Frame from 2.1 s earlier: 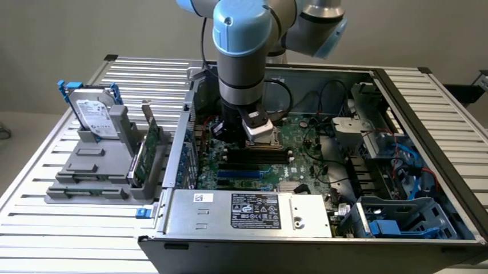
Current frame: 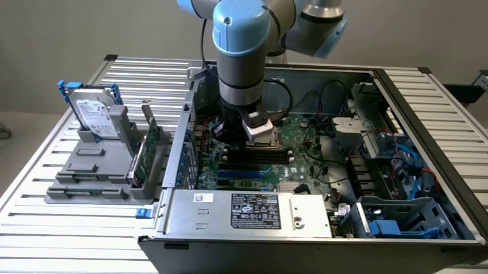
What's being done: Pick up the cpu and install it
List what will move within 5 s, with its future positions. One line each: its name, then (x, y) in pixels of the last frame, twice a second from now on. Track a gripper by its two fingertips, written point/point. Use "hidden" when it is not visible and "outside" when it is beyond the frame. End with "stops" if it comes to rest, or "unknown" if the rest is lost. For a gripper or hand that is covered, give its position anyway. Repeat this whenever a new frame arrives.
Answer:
gripper: (242, 147)/(242, 147) (242, 145)/(242, 144) (242, 138)/(242, 138) (243, 131)/(243, 131) (242, 128)/(242, 128) (241, 127)/(241, 127) (240, 126)/(240, 125) (239, 124)/(239, 124) (238, 123)/(238, 123) stops

